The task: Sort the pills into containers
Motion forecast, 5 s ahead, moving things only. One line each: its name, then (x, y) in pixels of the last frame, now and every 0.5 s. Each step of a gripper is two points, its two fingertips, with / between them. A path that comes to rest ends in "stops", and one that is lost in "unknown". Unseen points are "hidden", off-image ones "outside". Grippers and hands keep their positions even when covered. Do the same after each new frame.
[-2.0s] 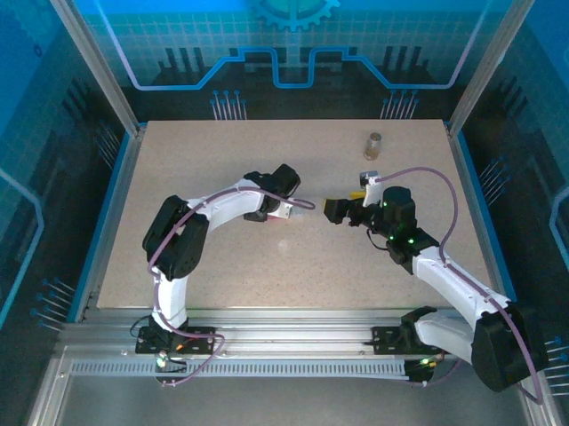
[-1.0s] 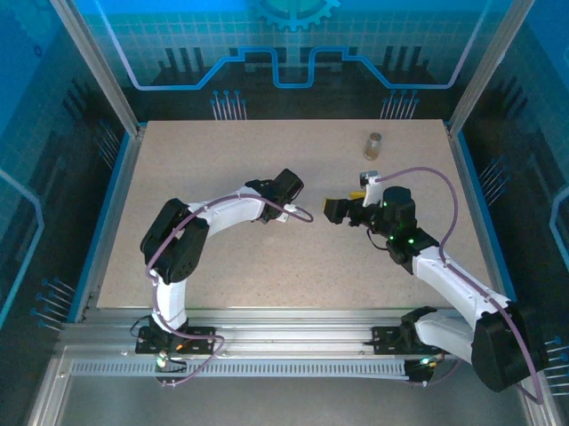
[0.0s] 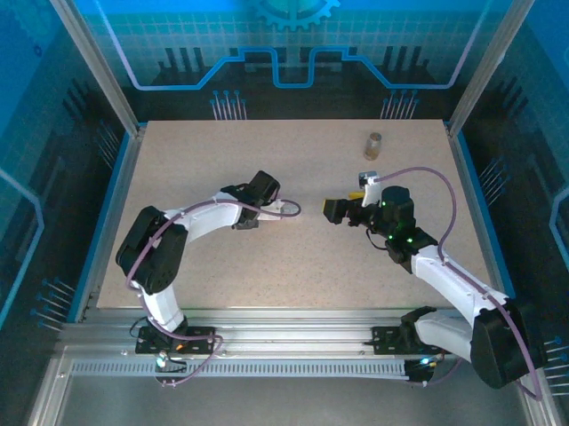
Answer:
white pill bottle with green cap: hidden hidden (274, 201) (284, 199) (290, 205) (293, 210) (296, 212) (304, 210) (323, 199) (327, 183) (313, 158)
robot's left gripper: (246, 205)/(247, 219) (249, 206)/(254, 220) (257, 204)/(266, 217) (284, 200)/(292, 214) (290, 206)/(295, 222) (292, 212)/(295, 228) (292, 215)/(295, 232) (282, 192)/(296, 223) (238, 178)/(267, 187) (236, 189)/(266, 193) (240, 186)/(270, 190)
robot's right gripper: (325, 200)/(349, 195) (325, 199)/(349, 194) (329, 164)/(353, 159) (312, 182)/(326, 165) (294, 216)/(298, 192) (285, 219)/(284, 202) (286, 224)/(284, 207) (302, 199)/(307, 186) (326, 190)/(339, 185) (320, 179)/(333, 176) (305, 150)/(318, 147)

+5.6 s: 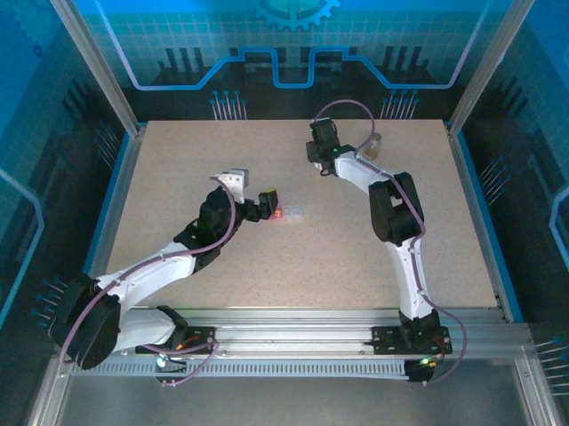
robot's left gripper: (242, 186)/(272, 190) (257, 163)/(287, 166) (284, 148)/(307, 145) (301, 143)/(320, 138) (297, 143)/(313, 137) (303, 149)/(316, 143) (307, 151)/(317, 146) (311, 154)/(318, 150) (306, 154)/(314, 149) (286, 139)/(298, 134) (238, 197)/(251, 192)
robot's right gripper: (314, 149)/(328, 147) (311, 152)/(330, 149) (330, 138)/(346, 137) (325, 141)/(338, 142) (324, 142)/(336, 144) (324, 144)/(334, 145) (325, 144)/(332, 145) (324, 145)/(330, 147) (331, 140)/(339, 143) (337, 129)/(348, 131) (301, 192)/(314, 189)

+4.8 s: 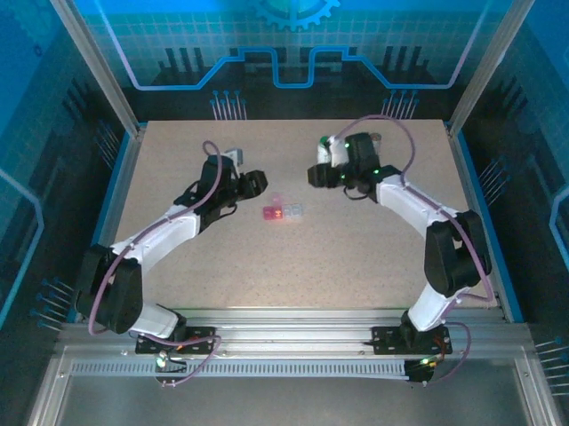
robot's left gripper: (250, 182)/(263, 178) (240, 201)/(253, 196) (248, 194)/(260, 190) (251, 194)/(263, 189) (253, 191)/(264, 187) (255, 188)/(266, 183) (259, 194)/(269, 190) (263, 196)/(273, 193) (264, 197)/(274, 194) (259, 188)/(269, 185) (262, 191)/(271, 188)
robot's right gripper: (309, 175)/(321, 173) (295, 209)/(308, 205) (292, 212)/(303, 209) (291, 207)/(301, 205) stops

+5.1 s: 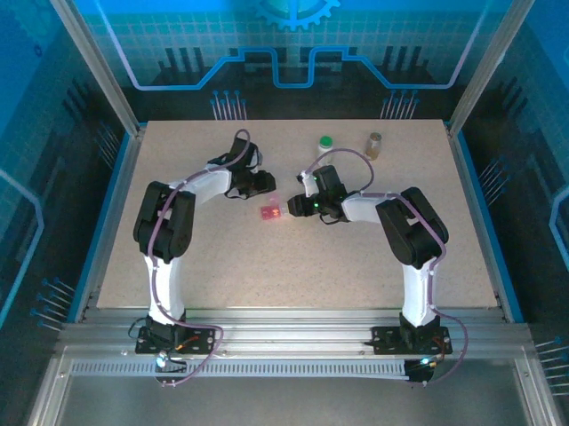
robot's left gripper: (262, 191)/(272, 189) (265, 198)/(275, 196) (264, 207)/(274, 206) (266, 210)/(276, 210) (264, 210)/(275, 211) (259, 207)/(272, 209) (252, 210)/(270, 212) (254, 210)/(272, 211) (256, 212)/(273, 213) (259, 211)/(275, 211) (264, 208)/(270, 208)

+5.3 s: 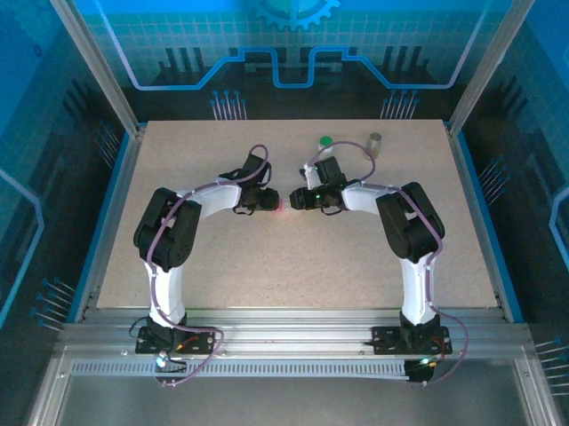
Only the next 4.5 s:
robot's left gripper: (262, 207)/(273, 207) (260, 207)/(275, 207) (261, 209)/(277, 209) (260, 212)/(278, 212) (263, 212)/(280, 212) (260, 219)/(279, 219) (249, 211)/(269, 209) (188, 208)/(221, 206) (161, 221)/(193, 213) (179, 200)/(209, 197)
robot's right gripper: (291, 202)/(300, 201) (292, 202)/(300, 201) (293, 201)/(301, 200) (293, 199)/(300, 199) (294, 198)/(301, 198) (296, 199)/(303, 200) (304, 199)/(314, 197) (337, 200)/(352, 195) (368, 194)/(400, 192) (370, 200)/(400, 196)

